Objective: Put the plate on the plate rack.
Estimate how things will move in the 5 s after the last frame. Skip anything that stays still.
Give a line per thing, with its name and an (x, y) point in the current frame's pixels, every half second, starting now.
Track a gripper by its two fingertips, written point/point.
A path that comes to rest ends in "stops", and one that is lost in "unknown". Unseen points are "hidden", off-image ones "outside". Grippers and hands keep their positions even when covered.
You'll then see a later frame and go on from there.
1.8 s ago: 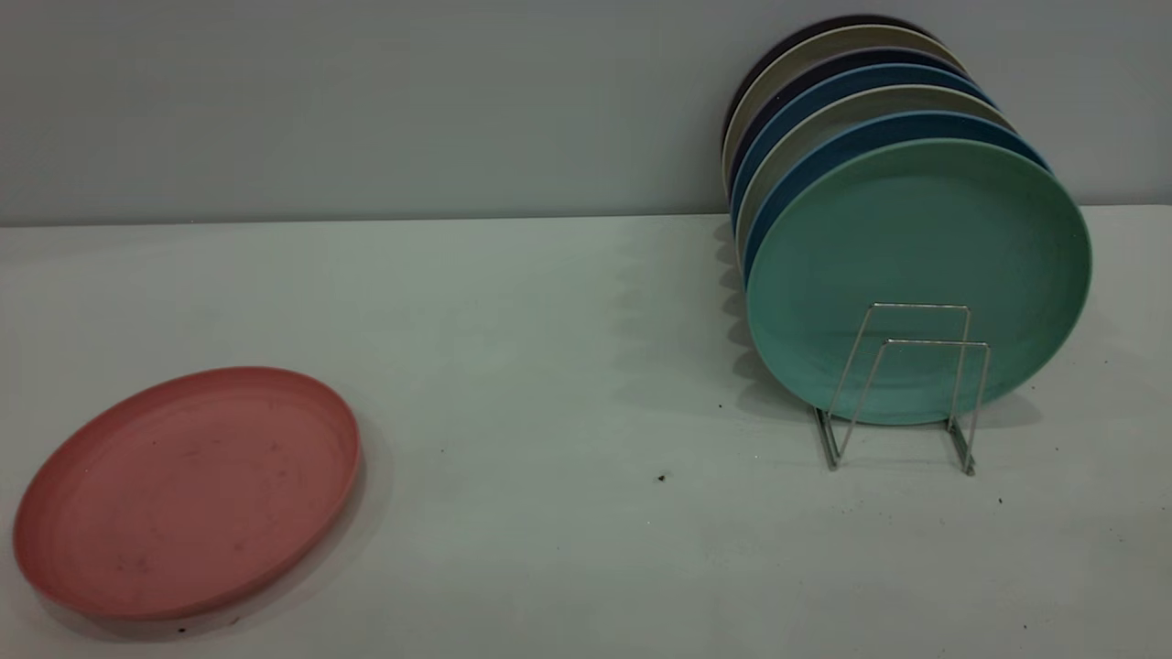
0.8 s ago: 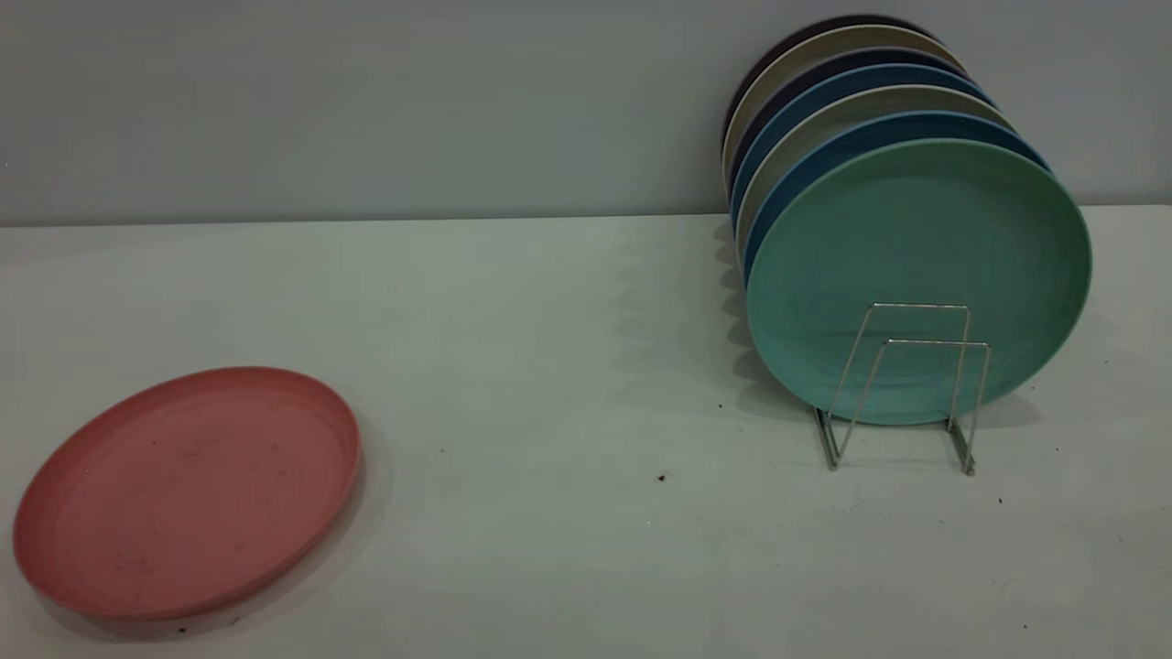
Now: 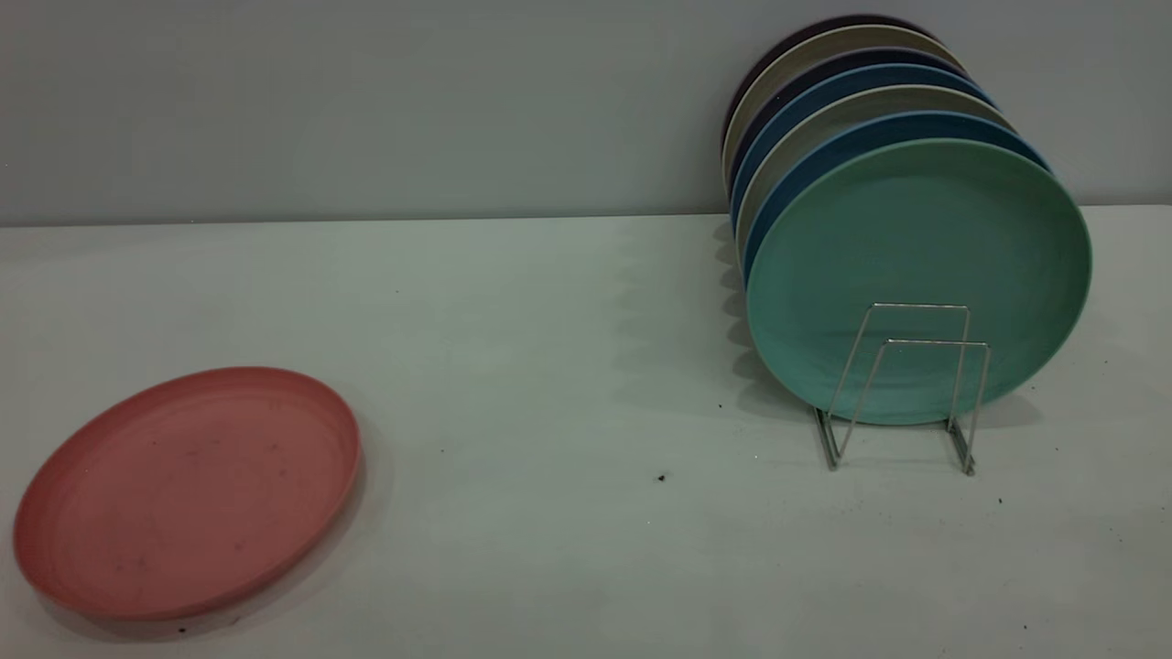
pink plate: (189, 492) (189, 492) (189, 492) (189, 492) (189, 492) (189, 492) (196, 489) (218, 487) (262, 444) (341, 394) (430, 385)
robot's left gripper: outside outside outside outside outside outside/(28, 520) (34, 559)/(86, 532) (75, 547)/(85, 542) (111, 477)/(114, 475) (174, 399)/(175, 398) (292, 363)/(294, 362)
robot's right gripper: outside outside outside outside outside outside outside outside outside outside (1126, 267)/outside

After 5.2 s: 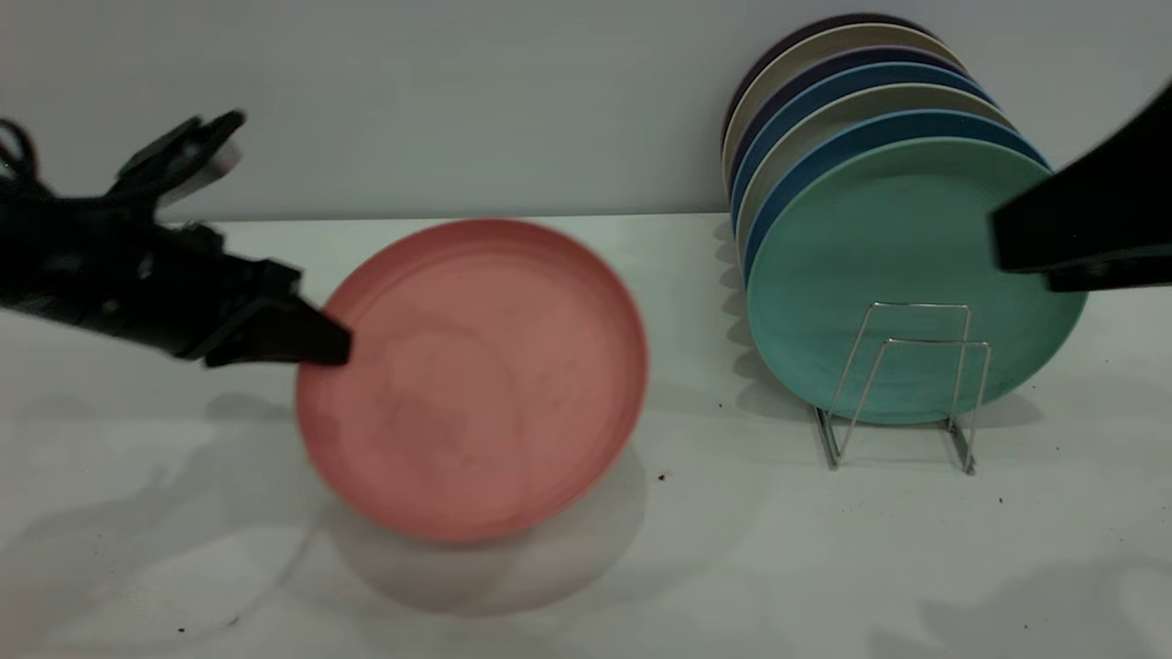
pink plate: (472, 381) (530, 354) (587, 328) (656, 313) (734, 323) (872, 344) (976, 358) (1043, 323) (973, 261) (1009, 204) (998, 188)
robot's left gripper: (341, 348)/(343, 347) (443, 300)/(444, 300) (473, 282)/(474, 282) (502, 284)/(503, 283) (605, 273)/(607, 273) (558, 261)/(566, 257) (403, 288)/(425, 276) (396, 295)/(419, 284) (389, 299)/(412, 290) stops
robot's right gripper: (1000, 242)/(1042, 263) (890, 276)/(925, 300) (851, 263)/(882, 289) (813, 262)/(843, 288) (814, 271)/(839, 292) (907, 303)/(918, 309) (1022, 299)/(1026, 288) (1078, 258)/(1077, 240) (984, 195)/(981, 175) (1027, 144)/(1022, 124) (1024, 78)/(1020, 58)

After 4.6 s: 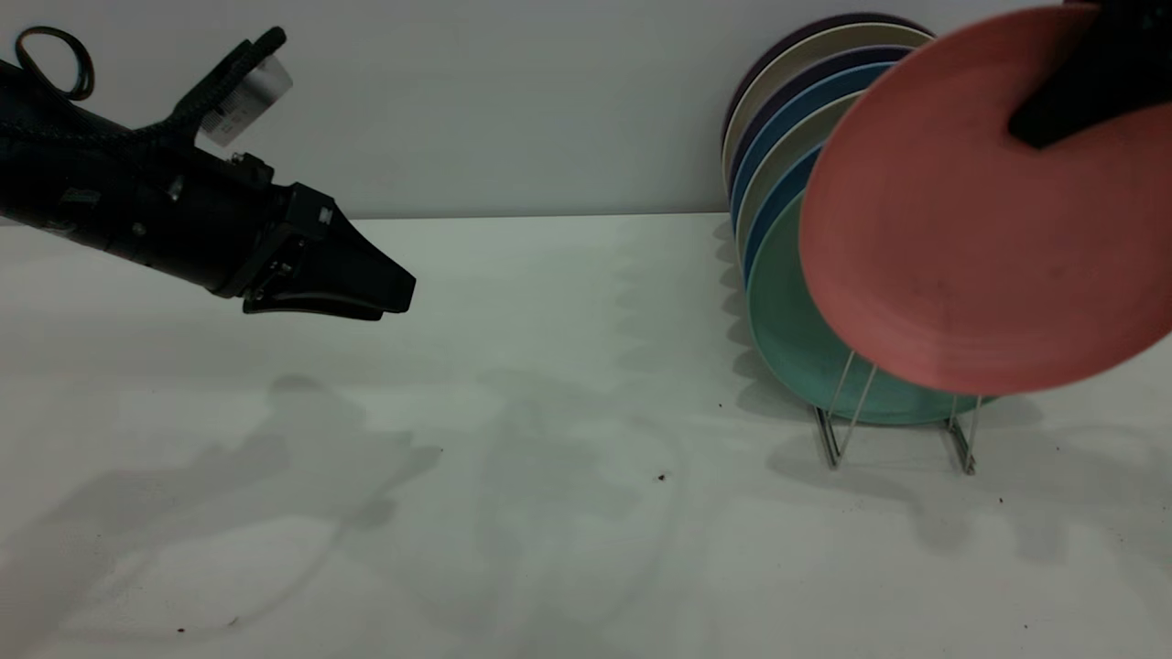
pink plate: (1013, 198) (996, 186) (980, 175) (967, 193) (960, 248) (951, 297) (938, 317) stops
robot's left gripper: (384, 304)/(408, 296) (384, 304)/(408, 296) (384, 304)/(408, 296) (379, 305)/(404, 298) (378, 306)/(403, 298) (373, 312)/(399, 303) (354, 329)/(381, 322) (112, 240)/(157, 236) outside outside outside
robot's right gripper: (1026, 134)/(1021, 114) (1023, 78)/(1019, 58) (990, 81)/(987, 61) (975, 130)/(971, 111) (961, 141)/(958, 122) (954, 153)/(951, 119) (949, 155)/(948, 128) (1028, 125)/(1065, 137) outside outside outside

